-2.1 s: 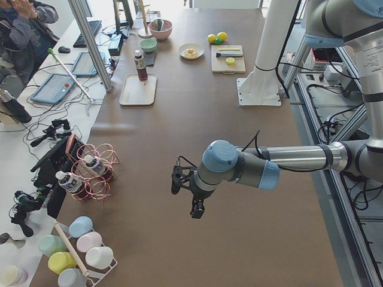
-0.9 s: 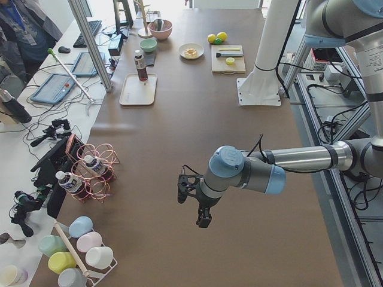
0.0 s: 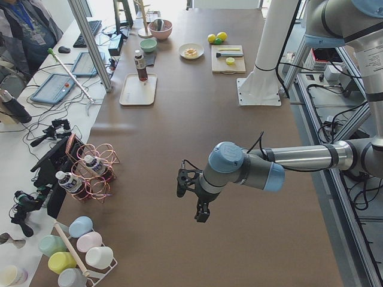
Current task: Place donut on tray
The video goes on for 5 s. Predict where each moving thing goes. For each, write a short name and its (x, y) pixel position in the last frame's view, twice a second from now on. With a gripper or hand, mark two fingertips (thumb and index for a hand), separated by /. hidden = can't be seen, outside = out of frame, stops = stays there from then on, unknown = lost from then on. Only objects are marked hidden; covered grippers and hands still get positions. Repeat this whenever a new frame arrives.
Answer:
white plate: (191, 51) (191, 51) (191, 51) (191, 51) (191, 51) (191, 51) (190, 51) (189, 54) (187, 58) (185, 63) (185, 69)
glazed donut: (191, 52) (191, 52) (191, 52) (191, 52) (191, 52) (191, 52) (190, 52) (189, 55) (187, 59) (185, 64) (185, 70)
right gripper: (201, 222)/(199, 218) (201, 222)/(199, 218) (201, 222)/(199, 218) (201, 222)/(199, 218) (201, 222)/(199, 219) (201, 222)/(199, 219) (201, 223)/(199, 219) (197, 205)/(196, 201) (191, 173)/(189, 170) (184, 141)/(183, 138) (186, 118)/(186, 116)
left gripper: (187, 10)/(187, 9) (187, 14)/(188, 13) (188, 19)/(189, 18) (189, 28)/(189, 27) (189, 37)/(190, 36) (190, 45)/(190, 43) (189, 45)/(189, 43) (188, 48)/(188, 46) (187, 52)/(187, 50) (185, 56)/(185, 55) (187, 62)/(187, 61)
hand on the right: outside outside outside outside outside outside outside outside outside (34, 17)/(31, 22) (38, 25)/(36, 30)

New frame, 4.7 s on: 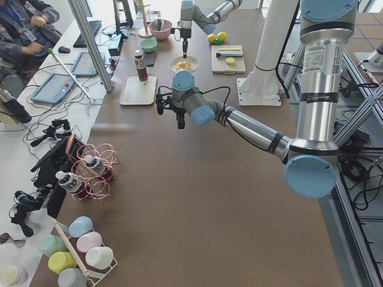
white plate: (184, 65) (186, 72) (188, 80) (189, 81) (189, 80) (189, 79) (184, 79) (177, 78) (164, 82) (149, 88) (136, 93)
glazed donut: (184, 65) (186, 73) (188, 81) (189, 82) (189, 81) (189, 81) (184, 80) (177, 80) (164, 84) (149, 89) (135, 94)
right gripper: (181, 129)/(181, 126) (189, 112)/(189, 110) (197, 96)/(197, 94) (198, 93)/(198, 91) (198, 92)/(198, 90) (197, 90)/(197, 89) (193, 89)/(193, 87) (187, 89)/(186, 87) (174, 92)/(174, 90) (159, 97)/(159, 95) (146, 102)/(146, 100)
left gripper: (185, 58)/(185, 56) (188, 65)/(188, 63) (192, 72)/(192, 70) (194, 73)/(194, 71) (194, 72)/(194, 70) (194, 71)/(194, 69) (193, 68)/(193, 65) (191, 63)/(191, 61) (190, 56)/(190, 54) (189, 48)/(190, 46) (189, 41)/(189, 39)
hand on the left: (41, 46)/(43, 49) outside outside outside (50, 41)/(53, 44) (50, 41)/(54, 44) (50, 43)/(54, 45) (51, 44)/(54, 47) (51, 43)/(55, 46) (52, 41)/(56, 43) (53, 39)/(57, 42)
hand on the right: (34, 17)/(31, 22) (40, 30)/(38, 34) (46, 42)/(46, 47) (45, 42)/(44, 48) (44, 41)/(41, 45) (44, 41)/(42, 45) (44, 41)/(42, 45) (44, 41)/(42, 45) outside outside outside

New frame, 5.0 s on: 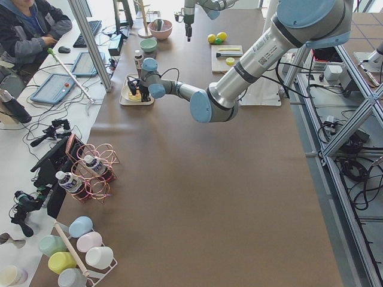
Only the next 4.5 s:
right gripper: (146, 102)/(145, 100) (150, 103)/(151, 101) (154, 105)/(156, 103) (160, 109)/(162, 107) (167, 124)/(168, 122) (176, 155)/(177, 153) (193, 193)/(194, 190) (206, 221)/(208, 218) (210, 226)/(211, 223) (212, 230)/(214, 227)
left gripper: (189, 41)/(189, 39) (189, 38)/(190, 36) (189, 35)/(190, 33) (189, 30)/(189, 29) (186, 23)/(187, 21) (187, 18)/(187, 17) stops
hand on the left: (53, 39)/(57, 41) (51, 43)/(55, 45) (49, 47)/(53, 49) (39, 38)/(43, 38) (17, 10)/(24, 6) (18, 12)/(24, 9) (30, 34)/(33, 35) (41, 49)/(42, 53) (47, 49)/(49, 54) (50, 48)/(53, 55)

